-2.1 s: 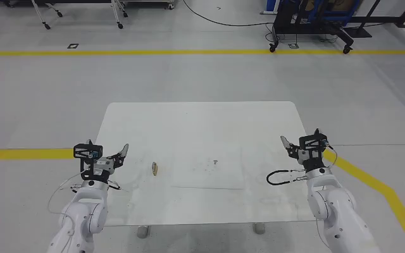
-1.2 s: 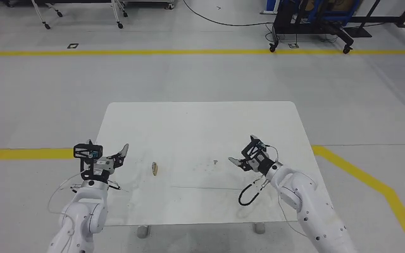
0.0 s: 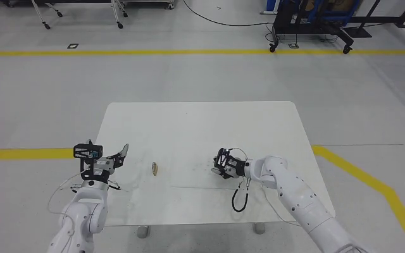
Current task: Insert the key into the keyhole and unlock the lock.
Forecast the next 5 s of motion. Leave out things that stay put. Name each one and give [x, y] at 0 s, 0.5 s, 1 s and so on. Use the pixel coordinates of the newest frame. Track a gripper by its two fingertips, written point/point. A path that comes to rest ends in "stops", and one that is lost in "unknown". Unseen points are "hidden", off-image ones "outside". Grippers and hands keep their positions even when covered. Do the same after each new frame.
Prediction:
small silver key: [215, 162] [223, 155] [232, 148] [225, 143] [218, 139] [218, 139] [218, 139] [217, 136] [211, 134] [205, 137] [199, 142]
left gripper: [128, 144]/[89, 140] [128, 144]/[89, 140] [128, 144]/[89, 140] [128, 144]/[89, 140] [128, 144]/[89, 140] [128, 144]/[89, 140] [128, 144]/[89, 140] [134, 137]/[103, 136] [162, 139]/[151, 140] [184, 145]/[180, 144] [197, 145]/[190, 140]
right gripper: [211, 170]/[215, 159] [221, 159]/[224, 152] [231, 148]/[234, 145] [225, 143]/[228, 140] [220, 138]/[222, 135] [220, 138]/[222, 135] [220, 138]/[222, 135] [218, 135]/[221, 133] [213, 133]/[217, 131] [207, 135]/[210, 134] [201, 140]/[204, 137]

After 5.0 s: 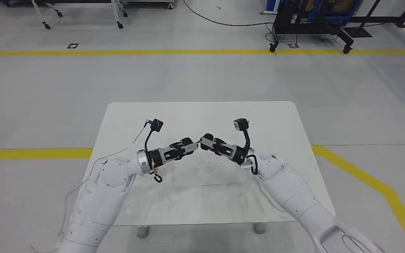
small silver key: [199, 142] [197, 144] [196, 145] [196, 149] [197, 153] [198, 153] [201, 150] [202, 148] [204, 147] stops
left gripper: [197, 145]/[190, 140] [197, 147]/[192, 143] [196, 145]/[192, 143] [195, 149]/[192, 146] [194, 152]/[192, 150] [192, 150]/[186, 145] [187, 144]/[177, 136] [176, 151]/[167, 144] [164, 162]/[158, 156] [154, 170]/[150, 165] [157, 166]/[151, 164]
right gripper: [201, 140]/[204, 137] [199, 142]/[202, 139] [198, 144]/[201, 142] [198, 148]/[201, 146] [199, 151]/[202, 150] [200, 152]/[204, 150] [203, 150]/[206, 149] [204, 148]/[208, 148] [206, 148]/[210, 146] stops

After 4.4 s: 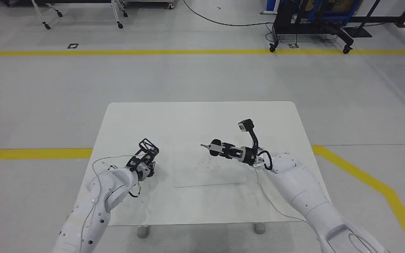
small silver key: [205, 146] [205, 146] [205, 146] [205, 146] [205, 146] [204, 146] [199, 141] [191, 129] [189, 128] [188, 126] [194, 125]
brass padlock: [153, 168] [154, 166] [155, 165] [155, 163] [156, 157] [168, 146] [174, 142] [181, 134] [178, 134] stops
left gripper: [154, 171]/[150, 165] [157, 167]/[151, 164] [160, 163]/[152, 162] [156, 161]/[152, 161] [157, 156]/[154, 155] [166, 144]/[163, 141] [171, 140]/[167, 137] [179, 131]/[176, 130] stops
right gripper: [207, 147]/[211, 145] [207, 147]/[211, 145] [207, 147]/[211, 145] [207, 147]/[211, 145] [207, 147]/[211, 145] [206, 146]/[210, 145] [202, 141]/[205, 141] [193, 130]/[196, 131] [192, 129]/[194, 129] [190, 127]/[193, 128] [196, 126]/[199, 127]

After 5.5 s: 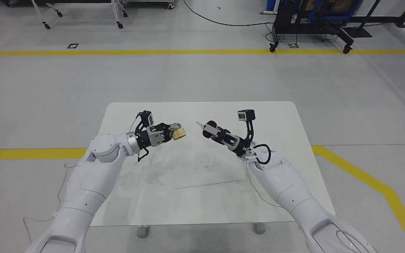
small silver key: [200, 125] [205, 124] [210, 123] [215, 122] [211, 128] stops
brass padlock: [178, 132] [185, 127] [193, 122] [201, 118] [199, 118] [202, 121] stops
left gripper: [179, 127]/[176, 126] [186, 123]/[183, 122] [194, 118]/[190, 118] [201, 114]/[197, 114] [199, 114]/[196, 115] [202, 118]/[198, 119] stops
right gripper: [202, 126]/[206, 126] [208, 125]/[210, 126] [213, 125]/[214, 126] [218, 124]/[218, 126] [213, 130]/[213, 132] [213, 129]/[212, 132] [212, 129]/[211, 133] [211, 130]/[210, 133] [210, 130]/[209, 132] [210, 127]/[208, 134] [211, 123]/[209, 136]

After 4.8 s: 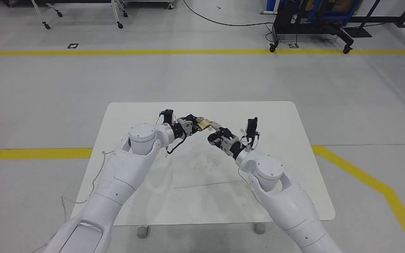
small silver key: [209, 127] [208, 126] [209, 125] [210, 125] [210, 125] [210, 126] [209, 122] [209, 122] [209, 124] [213, 123] [214, 121]
brass padlock: [202, 123] [203, 120] [204, 119] [206, 119] [205, 121] [204, 123] [202, 118] [203, 116] [204, 118] [207, 117] [208, 115]
left gripper: [202, 119]/[198, 120] [203, 116]/[199, 117] [204, 114]/[201, 116] [206, 114]/[202, 115] [206, 116]/[202, 118] [204, 119]/[201, 121] [202, 114]/[199, 115] [203, 111]/[199, 113] [205, 112]/[201, 114] [206, 111]/[203, 113] [206, 110]/[203, 111]
right gripper: [211, 123]/[209, 137] [211, 125]/[209, 134] [210, 126]/[209, 131] [211, 126]/[210, 129] [212, 125]/[211, 128] [212, 124]/[211, 128] [216, 122]/[214, 128] [212, 123]/[210, 131] [210, 124]/[209, 129] [214, 123]/[213, 126] [218, 119]/[215, 123]

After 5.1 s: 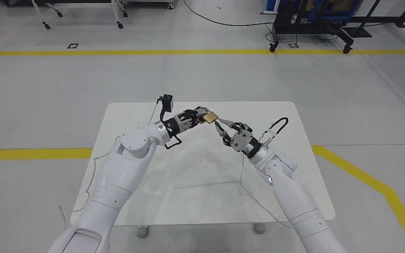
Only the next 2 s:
small silver key: [215, 121] [215, 135] [206, 155] [199, 170] [199, 171]
brass padlock: [208, 115] [209, 128] [204, 147] [200, 162] [200, 163]
left gripper: [206, 110]/[203, 111] [207, 123]/[204, 122] [208, 129]/[198, 136] [202, 126]/[186, 141] [189, 110]/[173, 130]
right gripper: [218, 118]/[215, 122] [270, 99]/[243, 124] stops

